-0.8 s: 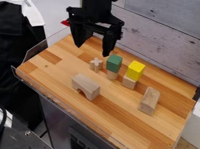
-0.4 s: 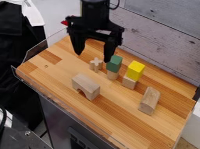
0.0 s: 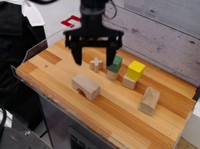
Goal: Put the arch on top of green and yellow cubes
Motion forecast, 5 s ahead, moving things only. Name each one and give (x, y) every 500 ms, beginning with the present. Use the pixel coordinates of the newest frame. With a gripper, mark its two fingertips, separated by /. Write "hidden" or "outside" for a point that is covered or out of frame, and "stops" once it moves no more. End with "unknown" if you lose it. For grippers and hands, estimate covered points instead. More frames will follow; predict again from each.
wooden arch block: (86, 87) (86, 87) (86, 87) (86, 87) (86, 87) (86, 87) (84, 86) (82, 68) (106, 46) (131, 46) (137, 51)
black robot gripper: (79, 65)/(109, 66) (78, 70)/(105, 68) (78, 76)/(102, 70) (77, 81)/(99, 72) (76, 86)/(96, 77) (75, 91)/(94, 81) (75, 93)/(92, 83) (74, 74)/(91, 65) (96, 54)/(114, 45) (122, 52)/(139, 43) (131, 57)/(142, 47)

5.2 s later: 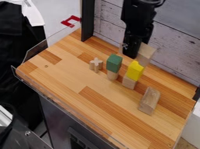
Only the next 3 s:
wooden arch block: (137, 52) (130, 53) (129, 56) (128, 57) (126, 59) stops
black robot gripper: (133, 58)/(142, 48) (126, 60)/(134, 49) (126, 63)/(133, 52) (125, 63)/(132, 52) (123, 65)/(129, 55) stops

